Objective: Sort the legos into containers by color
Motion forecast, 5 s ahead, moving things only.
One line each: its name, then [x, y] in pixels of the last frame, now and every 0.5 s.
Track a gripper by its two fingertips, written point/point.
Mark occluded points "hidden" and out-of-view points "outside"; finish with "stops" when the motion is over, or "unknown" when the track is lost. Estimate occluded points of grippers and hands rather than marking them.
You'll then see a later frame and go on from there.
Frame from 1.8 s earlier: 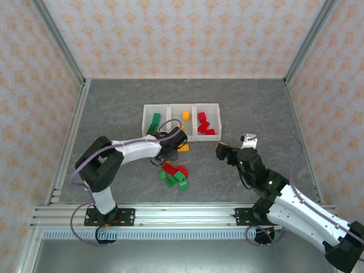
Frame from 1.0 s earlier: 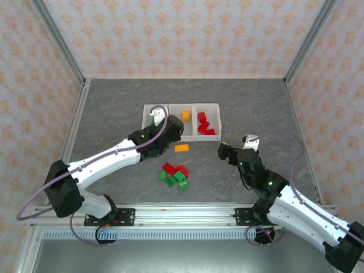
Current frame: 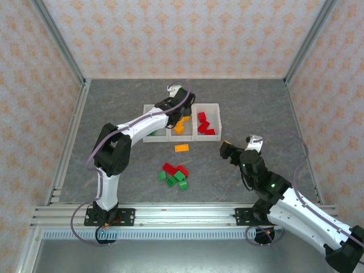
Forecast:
orange rectangular lego: [181, 148] [181, 148] hidden hidden hidden hidden hidden hidden [204, 152] [221, 149] [225, 148]
robot's left gripper: [171, 107]/[184, 105] [161, 105]/[182, 104] [178, 134]/[196, 145] [174, 145]/[192, 153] [171, 146]/[191, 146] [166, 147]/[185, 145] [168, 147]/[183, 146] [169, 148]/[180, 146] [174, 144]/[184, 142] [175, 123]/[189, 121] [157, 142]/[177, 140]
robot's right gripper: [226, 142]/[246, 146] [226, 142]/[246, 147] [226, 142]/[246, 147] [226, 142]/[246, 147] [226, 143]/[245, 147] [226, 143]/[245, 147] [226, 143]/[245, 147] [226, 143]/[245, 147] [226, 143]/[245, 147] [226, 143]/[245, 147] [215, 137]/[236, 139]

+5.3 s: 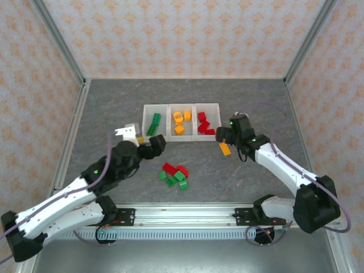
orange rectangular lego: [225, 148] hidden hidden [223, 149] hidden hidden [188, 126] stops
robot's left gripper: [143, 138]/[162, 135] [121, 147]/[139, 144] [119, 147]/[138, 144] [119, 147]/[138, 144] [118, 146]/[137, 144] [118, 146]/[138, 143] [119, 146]/[139, 143] [133, 152]/[154, 150] [143, 169]/[161, 166] [145, 175]/[163, 173] [148, 175]/[167, 173]
robot's right gripper: [221, 133]/[241, 135] [215, 148]/[233, 149] [220, 151]/[231, 151] [218, 151]/[228, 150] [218, 151]/[224, 150] [202, 131]/[208, 130] [185, 120]/[191, 120] [184, 120]/[197, 119] [202, 142]/[217, 140] [202, 150]/[218, 148] [203, 149]/[218, 147]

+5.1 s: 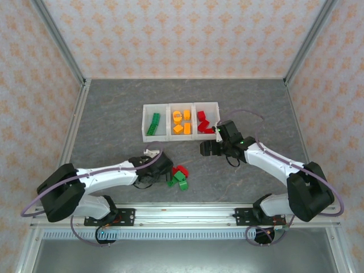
robot's left gripper: [149, 175]/[167, 173] [157, 173]/[171, 172] [152, 176]/[163, 175] [152, 177]/[162, 176] [153, 176]/[159, 176] [145, 151]/[150, 150] [146, 122]/[153, 121] [147, 120]/[166, 119] [140, 130]/[161, 128] [155, 170]/[174, 175] [166, 174]/[181, 185]
robot's right gripper: [203, 149]/[218, 147] [203, 148]/[218, 147] [203, 148]/[218, 147] [203, 148]/[218, 147] [203, 148]/[218, 147] [211, 137]/[228, 137] [225, 125]/[245, 129] [232, 132]/[253, 136] [232, 134]/[252, 138] stops

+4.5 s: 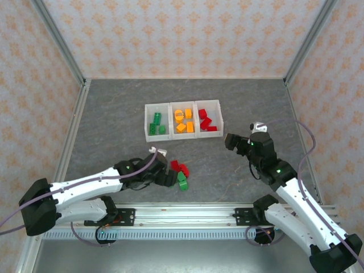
robot's left gripper: [154, 169]/[174, 175] [166, 175]/[181, 185] [171, 177]/[183, 185] [169, 180]/[177, 184] [162, 166]/[167, 167] [149, 129]/[155, 128] [156, 118]/[162, 117] [154, 111]/[168, 109] [146, 119]/[166, 117] [153, 159]/[173, 156] [165, 163]/[182, 158]

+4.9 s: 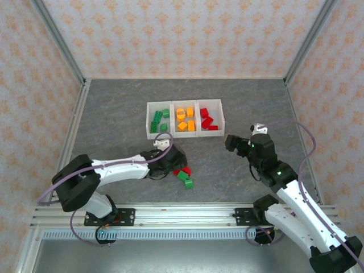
red rectangular lego: [175, 167] [175, 168] [175, 169] [174, 169] [176, 154] [191, 136] [211, 122] [216, 119] stops
robot's left gripper: [164, 163]/[182, 159] [168, 162]/[180, 160] [169, 161]/[178, 160] [170, 161]/[175, 160] [170, 149]/[175, 149] [189, 115]/[194, 115] [212, 107]/[217, 107] [206, 104]/[225, 105] [195, 114]/[216, 117] [184, 157]/[204, 164] [179, 165]/[197, 171]

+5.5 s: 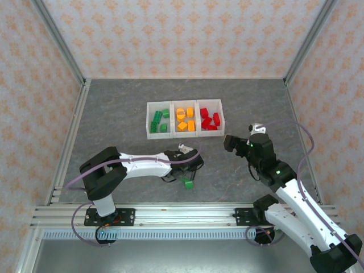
robot's left gripper: [175, 167]/[190, 171] [175, 165]/[187, 168] [174, 144]/[186, 146] [189, 109]/[202, 110] [205, 98]/[216, 100] [202, 100]/[219, 104] [187, 104]/[208, 106] [177, 141]/[198, 144] [169, 171]/[189, 169] [171, 175]/[187, 174] [172, 175]/[180, 175]

